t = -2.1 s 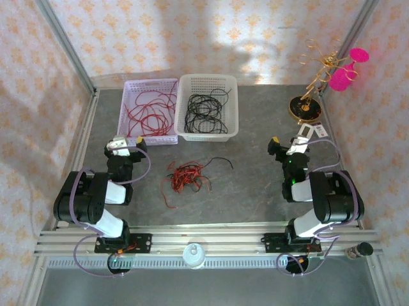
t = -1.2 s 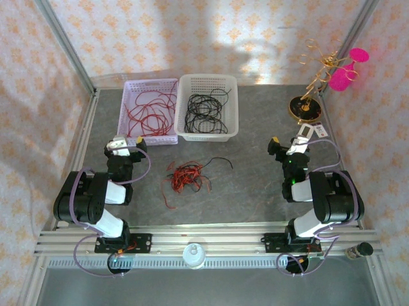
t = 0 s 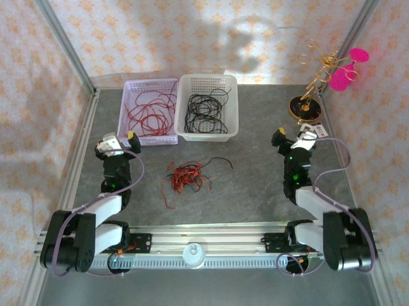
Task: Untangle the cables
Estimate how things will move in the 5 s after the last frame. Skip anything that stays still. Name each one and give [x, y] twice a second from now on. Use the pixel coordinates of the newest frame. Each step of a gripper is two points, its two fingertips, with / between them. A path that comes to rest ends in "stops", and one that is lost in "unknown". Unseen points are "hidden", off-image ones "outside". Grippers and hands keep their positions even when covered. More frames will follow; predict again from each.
black cable: [197, 171] [197, 171] [197, 171] [197, 171] [197, 170] [196, 168] [199, 162] [197, 158] [196, 154] [195, 149] [195, 147]
red cable: [180, 181] [180, 181] [180, 181] [180, 181] [180, 181] [181, 181] [191, 175] [189, 176] stops
red cable: [187, 175] [187, 175] [187, 175] [187, 175] [187, 175] [187, 175] [194, 169] [189, 171] [188, 173] stops
tangle of red and black cables: [187, 177] [187, 177] [187, 177] [187, 177] [187, 177] [188, 177] [194, 171] [190, 172] [189, 173] stops
robot's left gripper: [105, 140]/[128, 132] [126, 146]/[143, 140] [148, 165]/[163, 160] [155, 166]/[170, 163] [157, 166]/[172, 164] [163, 156]/[177, 158] [181, 153]/[190, 160] [188, 146]/[195, 154] [193, 148]/[193, 148] [190, 154]/[190, 154] [191, 155]/[191, 155]
robot's right gripper: [283, 129]/[305, 138] [256, 137]/[271, 143] [217, 159]/[228, 166] [205, 157]/[211, 167] [201, 157]/[204, 162] [202, 156]/[202, 156] [189, 139]/[189, 139] [184, 138]/[184, 138] [186, 132]/[187, 133] [193, 116]/[195, 116] [232, 99]/[242, 104]

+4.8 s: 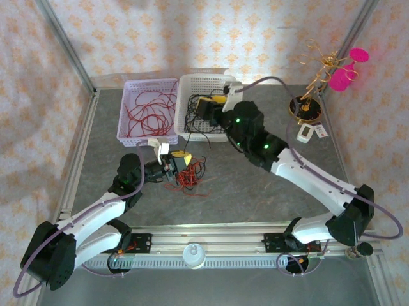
black cable: [195, 145] [195, 149] [195, 153] [194, 138] [191, 110] [194, 103] [201, 111] [204, 113] stops
robot's left gripper: [191, 155]/[191, 155] [193, 151]/[193, 151] [196, 153]/[196, 153] [196, 141]/[202, 148] [194, 150]/[199, 154] [189, 153]/[195, 157] [173, 141]/[185, 143] [170, 154]/[181, 152] [161, 159]/[173, 156] [158, 174]/[170, 170] [159, 172]/[171, 169]
robot's right gripper: [202, 98]/[214, 97] [205, 137]/[215, 142] [184, 133]/[189, 135] [180, 118]/[180, 118] [180, 78]/[180, 78] [203, 47]/[203, 47] [197, 92]/[197, 92] [194, 94]/[207, 98] [204, 113]/[217, 116] [214, 169]/[226, 169] [208, 186]/[214, 187]

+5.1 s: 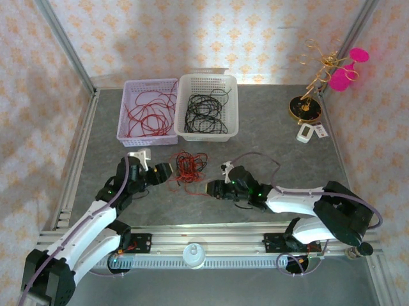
red cable: [190, 173] [191, 171] [188, 160] [191, 158] [190, 158] [189, 159] [187, 161] [183, 156] [185, 150] [178, 123] [173, 105]
tangle of red and black cables: [190, 169] [190, 169] [184, 168] [185, 169] [185, 169] [185, 170] [186, 170] [183, 172] [187, 174] [184, 177] [186, 177]
robot's left gripper: [158, 170]/[170, 167] [162, 160]/[170, 160] [178, 155]/[187, 164] [190, 147]/[199, 158] [191, 152]/[198, 162] [196, 155]/[196, 155] [193, 148]/[193, 148] [194, 136]/[194, 136] [188, 117]/[188, 117] [169, 75]/[169, 75] [159, 39]/[159, 39]
robot's right gripper: [207, 187]/[211, 187] [209, 165]/[209, 165] [186, 136]/[186, 136] [189, 131]/[189, 131] [186, 132]/[186, 132] [183, 132]/[186, 131] [206, 153]/[213, 143] [182, 157]/[186, 146] [170, 154]/[174, 148] [177, 158]/[183, 153] [183, 161]/[190, 156]

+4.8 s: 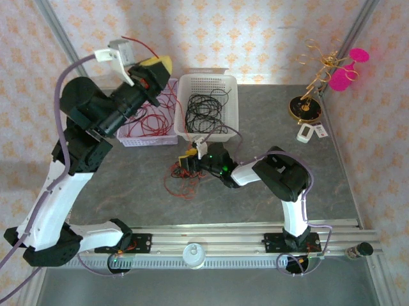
red cable: [178, 112] [167, 96] [176, 104] [185, 113] [192, 110] [171, 103] [147, 95] [139, 78] [115, 72] [132, 96] [147, 115]
robot's left gripper: [167, 58]/[167, 58] [160, 29]/[160, 29] [167, 64]/[167, 64] [179, 80]/[179, 80] [168, 72]/[168, 72] [153, 62]/[153, 62] [125, 33]/[125, 33] outside [109, 15]/[109, 15] [132, 54]/[132, 54] [156, 102]/[159, 101]
robot's right gripper: [180, 158]/[186, 153] [187, 163]/[195, 157] [197, 149]/[212, 138] [203, 135]/[213, 120] [258, 107]/[273, 111] [270, 128]/[279, 138] [263, 131]/[272, 138] [260, 130]/[270, 136] [256, 130]/[265, 137] [254, 133]/[263, 139] [252, 138]/[262, 144]

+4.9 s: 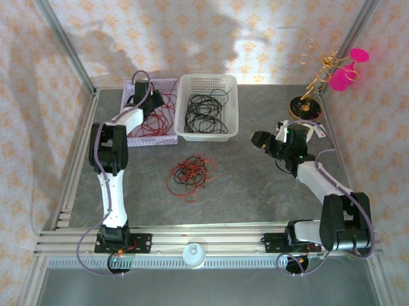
red cable: [194, 171] [194, 171] [194, 171] [194, 171] [193, 172] [192, 172] [197, 171] [203, 171] [208, 171] stops
tangle of red and black cables: [190, 176] [190, 176] [190, 176] [190, 176] [189, 177] [188, 177] [193, 176] [199, 177] stops
robot's left gripper: [156, 97]/[157, 97] [150, 103]/[160, 98] [153, 119]/[165, 116] [171, 158]/[181, 157] [170, 157]/[180, 156] [170, 156]/[180, 155] [179, 156]/[189, 157] [192, 146]/[203, 153] [199, 147]/[208, 156] stops
robot's right gripper: [252, 137]/[262, 143] [246, 144]/[257, 149] [221, 156]/[230, 155] [214, 174]/[221, 172] [210, 171]/[217, 169] [210, 171]/[210, 170] [216, 161]/[216, 161] [218, 155]/[218, 155] [227, 150]/[232, 147] [234, 164]/[240, 164] [229, 167]/[235, 166]

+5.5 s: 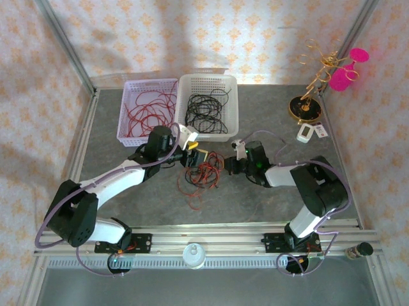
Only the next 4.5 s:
red cable: [206, 171] [210, 167] [213, 166] [213, 165] [211, 163] [210, 160] [207, 154] [208, 138] [203, 115] [193, 89]
tangle of red and black cables: [201, 177] [206, 174] [210, 173] [210, 174] [209, 174] [209, 172] [207, 171] [217, 170] [223, 168] [227, 166]
robot's left gripper: [198, 144]/[207, 152] [199, 139]/[209, 148] [210, 139]/[217, 149] [217, 146]/[218, 146] [211, 137]/[211, 137] [210, 139]/[210, 139] [201, 125]/[201, 125] [189, 96]/[189, 96] [174, 61]/[174, 61] [158, 12]/[158, 12]
robot's right gripper: [224, 162]/[224, 162] [229, 147]/[229, 147] [228, 151]/[228, 151] [228, 148]/[228, 148] [220, 144]/[227, 140] [218, 141]/[223, 140] [222, 153]/[224, 152] [230, 156]/[236, 156] [238, 164]/[246, 165] [243, 167]/[254, 169]

